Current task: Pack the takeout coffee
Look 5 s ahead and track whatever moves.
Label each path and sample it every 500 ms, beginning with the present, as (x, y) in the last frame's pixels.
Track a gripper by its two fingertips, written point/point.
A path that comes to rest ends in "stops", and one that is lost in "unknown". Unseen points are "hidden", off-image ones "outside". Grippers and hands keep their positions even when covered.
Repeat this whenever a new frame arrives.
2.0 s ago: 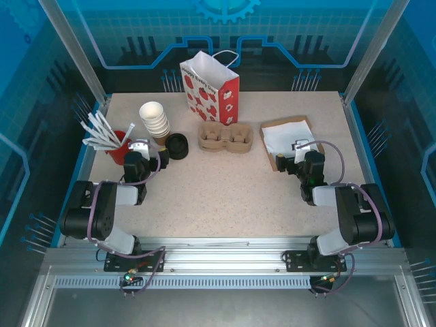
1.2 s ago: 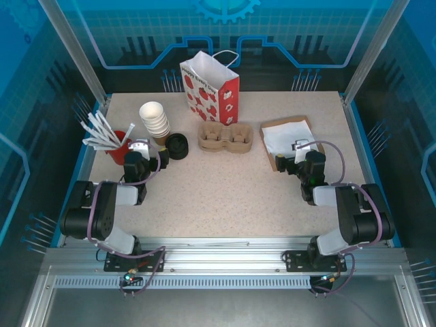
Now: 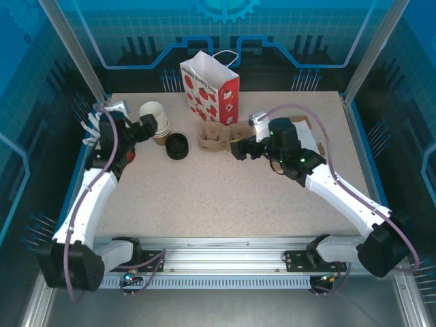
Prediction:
white paper cup: (154, 117) (154, 117) (154, 117) (154, 117) (154, 117) (154, 115) (147, 98) (168, 105) (203, 145) (219, 176) (224, 180)
robot's left gripper: (130, 126)/(151, 119) (130, 110)/(143, 106) (137, 112)/(143, 110) (140, 114)/(144, 113) (140, 113)/(143, 113) (141, 112)/(142, 112) (133, 96)/(134, 96) (146, 95)/(146, 95) (189, 136)/(190, 136) (210, 171)/(211, 172) (213, 171)/(215, 172)
robot's right gripper: (233, 142)/(254, 132) (216, 146)/(235, 134) (216, 146)/(235, 134) (215, 148)/(234, 136) (215, 150)/(234, 138) (215, 151)/(234, 139) (215, 151)/(234, 139) (224, 138)/(244, 127) (235, 142)/(255, 133) (249, 149)/(271, 139) (252, 154)/(273, 143)

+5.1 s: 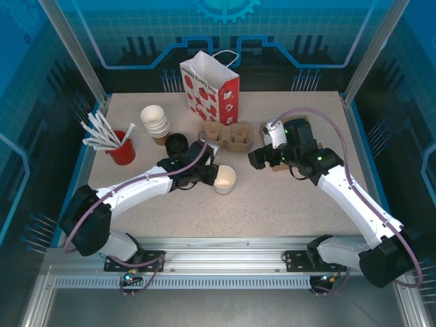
black plastic lid: (177, 144) (177, 144) hidden hidden (177, 144) (177, 144) (176, 145) (175, 145) (174, 145) (175, 140) (183, 131)
robot's left gripper: (213, 171)/(215, 172) (211, 170)/(217, 172) (196, 153)/(209, 156) (167, 149)/(182, 147) (177, 142)/(188, 142) (180, 142)/(188, 143) (181, 143)/(187, 143) (181, 143)/(187, 143) (182, 144)/(186, 144) (181, 139)/(183, 139) (193, 126)/(195, 126)
robot's right gripper: (252, 154)/(273, 143) (251, 155)/(273, 144) (232, 157)/(252, 143) (228, 160)/(249, 147) (229, 163)/(249, 149) (229, 162)/(249, 149) (229, 163)/(249, 149) (229, 164)/(249, 150) (229, 164)/(249, 151) (229, 164)/(249, 151) (236, 153)/(256, 142)

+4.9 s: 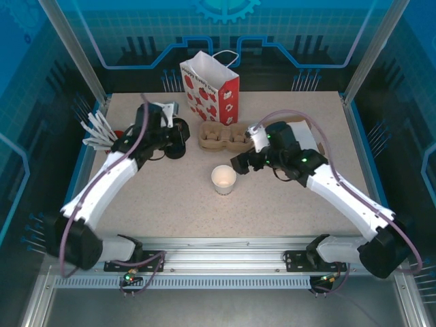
black plastic lid: (178, 131) (205, 132) (213, 134) (215, 135) (215, 134) (216, 134) (222, 136) (230, 148) (231, 168) (230, 173) (229, 174)
robot's left gripper: (187, 130)/(189, 130) (209, 128)/(209, 127) (214, 130)/(214, 129) (216, 129)/(215, 128) (215, 128)/(215, 127) (216, 128)/(215, 127) (216, 130)/(214, 127) (203, 138)/(206, 133) (178, 153)/(191, 150) (172, 158)/(187, 156) (171, 159)/(187, 157)
robot's right gripper: (234, 159)/(254, 147) (223, 149)/(233, 135) (221, 142)/(227, 130) (219, 136)/(222, 126) (219, 137)/(221, 127) (217, 137)/(218, 128) (223, 138)/(225, 131) (236, 153)/(245, 148) (230, 175)/(242, 166) (222, 179)/(233, 168) (221, 179)/(230, 168)

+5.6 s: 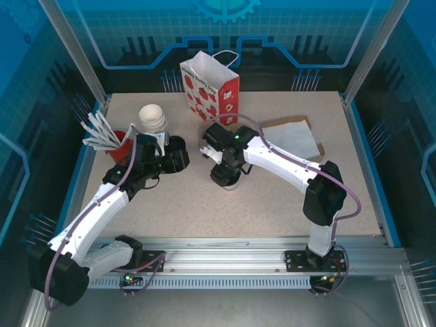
black plastic lid: (228, 174) (228, 174) (228, 174) (228, 174) (229, 173) (230, 172) (232, 170) stops
robot's right gripper: (221, 180)/(231, 167) (219, 181)/(232, 164) (219, 180)/(234, 163) (221, 181)/(234, 165) (222, 179)/(233, 166) (224, 177)/(235, 164) (226, 175)/(238, 162) (229, 170)/(241, 158) (228, 173)/(241, 161) stops

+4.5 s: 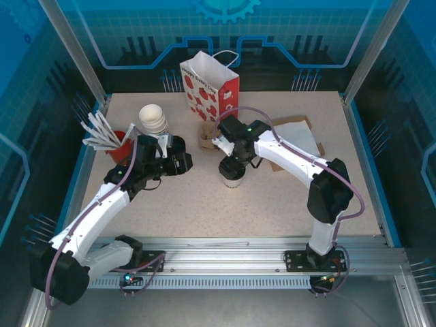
white paper cup: (232, 174) (232, 174) (232, 174) (232, 174) (227, 180) stops
black plastic lid: (233, 168) (233, 169) (233, 169) (232, 170) (227, 176) stops
robot's left gripper: (176, 161)/(191, 159) (176, 162)/(191, 160) (177, 167)/(192, 165) (179, 170)/(194, 169) (180, 170)/(194, 169) (182, 171)/(197, 169) (206, 174)/(220, 172) (213, 175)/(225, 173) (214, 175)/(223, 173) (213, 172)/(226, 169) (209, 169)/(222, 166)
robot's right gripper: (228, 173)/(240, 161) (228, 174)/(240, 162) (229, 175)/(240, 164) (227, 175)/(238, 164) (221, 182)/(233, 168) (221, 183)/(235, 167) (236, 174)/(249, 167) (233, 175)/(242, 172) (232, 175)/(240, 173) (234, 171)/(245, 168) (237, 175)/(250, 172)

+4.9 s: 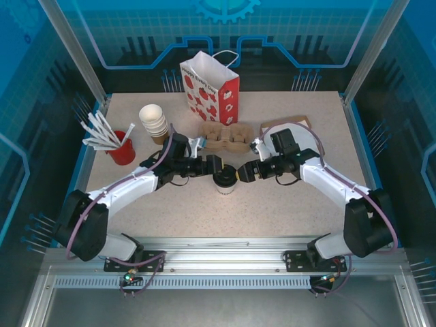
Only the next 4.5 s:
white paper cup: (225, 180) (225, 180) (243, 183) (250, 182) (257, 181) (263, 183) stops
black plastic lid: (225, 176) (225, 176) (244, 178) (251, 178) (259, 177) (264, 180) stops
robot's left gripper: (210, 168)/(223, 166) (214, 176)/(225, 173) (232, 185)/(243, 183) (249, 186)/(261, 186) (249, 173)/(261, 173) (254, 178)/(266, 178) (219, 143)/(233, 142) (216, 130)/(232, 132) (221, 133)/(232, 135) (220, 134)/(231, 137)
robot's right gripper: (237, 175)/(250, 172) (239, 170)/(252, 167) (246, 166)/(259, 163) (265, 152)/(281, 152) (266, 166)/(282, 167) (270, 158)/(286, 159) (261, 141)/(278, 141) stops

